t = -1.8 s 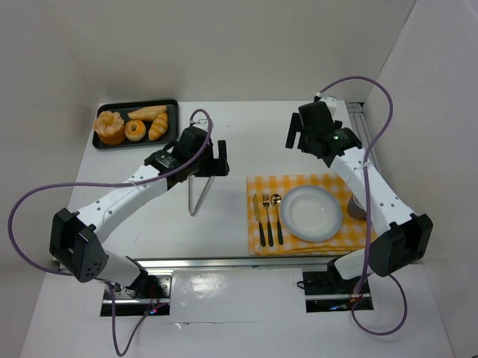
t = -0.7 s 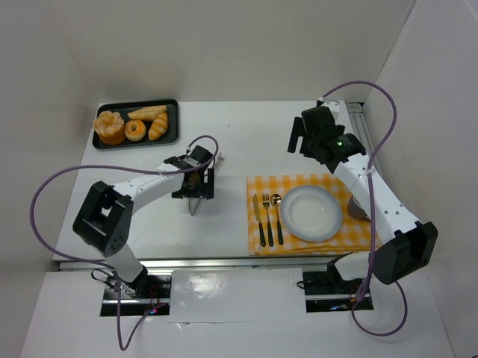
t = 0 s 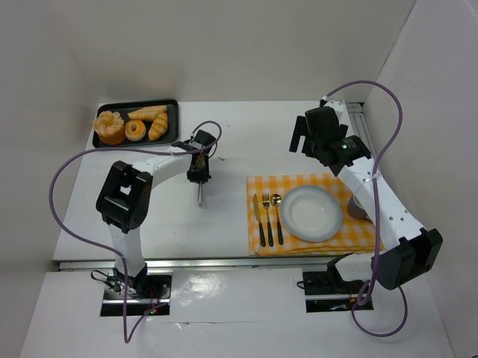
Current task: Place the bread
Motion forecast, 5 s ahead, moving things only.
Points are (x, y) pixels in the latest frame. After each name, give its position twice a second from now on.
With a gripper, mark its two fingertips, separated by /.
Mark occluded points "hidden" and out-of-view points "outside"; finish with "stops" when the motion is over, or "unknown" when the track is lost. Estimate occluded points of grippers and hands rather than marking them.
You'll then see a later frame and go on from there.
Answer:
metal tongs: (200, 172) (165, 142) (120, 122) (116, 121) (118, 120) (119, 119) (119, 119) (104, 104) (154, 122) (242, 176) (283, 205)
large round bread: (109, 128) (109, 128) (109, 128) (109, 128) (109, 128) (109, 128) (109, 127) (91, 99) (153, 111) (254, 163) (295, 192)
robot's left gripper: (200, 182)/(202, 182) (164, 148)/(166, 147) (121, 136)/(133, 132) (116, 133)/(128, 129) (120, 126)/(132, 123) (119, 128)/(131, 126) (123, 130)/(129, 128) (108, 111)/(114, 109) (150, 121)/(158, 120) (242, 185)/(249, 187) (278, 208)/(285, 212)
robot's right gripper: (297, 144)/(325, 150) (298, 139)/(326, 145) (292, 125)/(319, 131) (288, 122)/(316, 128) (286, 122)/(314, 127) (286, 123)/(313, 128) (285, 124)/(313, 129) (283, 125)/(311, 130) (291, 118)/(319, 125) (325, 96)/(356, 109) (342, 98)/(374, 113)

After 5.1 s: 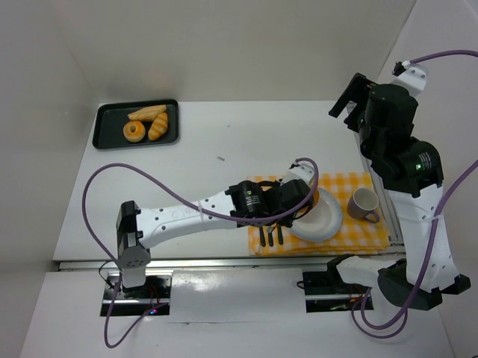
metal tongs: (289, 210) (298, 212) (288, 195) (199, 162) (140, 140) (125, 131) (125, 131) (123, 132) (121, 133) (116, 119) (207, 159)
large round bread: (301, 196) (308, 202) stops
ring-shaped bagel: (134, 131) (134, 131) (134, 131) hidden (134, 131) (134, 131) (134, 131) (132, 131) (130, 131) (125, 105) (236, 145)
robot's left gripper: (284, 210)/(291, 213) (293, 217)/(304, 225) (287, 202)/(298, 210) (195, 189)/(206, 189) (129, 143)/(140, 138) (120, 137)/(128, 131) (120, 139)/(128, 133) (117, 143)/(126, 137) (120, 141)/(122, 140) (114, 123)/(116, 121) (213, 165)/(216, 165)
robot's right gripper: (342, 98)/(374, 114) (340, 101)/(372, 116) (335, 104)/(367, 118) (305, 118)/(335, 126) (298, 119)/(327, 126) (289, 124)/(317, 129) (285, 122)/(313, 128) (285, 121)/(312, 126) (284, 119)/(311, 124) (284, 117)/(312, 123) (319, 93)/(350, 105)

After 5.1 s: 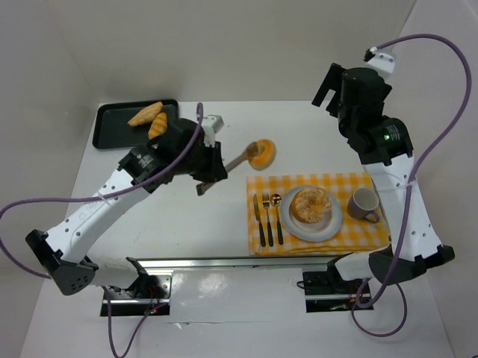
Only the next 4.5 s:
metal tongs: (228, 169) (280, 202) (285, 201) (289, 204) (293, 205) (288, 201) (253, 178) (213, 173) (214, 180) (214, 183)
ring-shaped bagel: (261, 154) (313, 192) (315, 191) (318, 197) (319, 201) stops
robot's left gripper: (223, 174)/(226, 174) (273, 208)/(276, 209) (280, 206)/(283, 208) (284, 209)/(287, 212) (283, 209)/(293, 216) (282, 205)/(294, 214) (240, 180)/(252, 185) (207, 179)/(218, 180) (202, 183)/(221, 184) (199, 169)/(221, 169)
robot's right gripper: (324, 90)/(355, 103) (334, 91)/(367, 105) (339, 92)/(371, 107) (338, 94)/(370, 108) (338, 94)/(370, 109) (336, 96)/(369, 110) (333, 99)/(366, 112) (323, 105)/(355, 117) (307, 116)/(337, 123) (300, 126)/(329, 133)

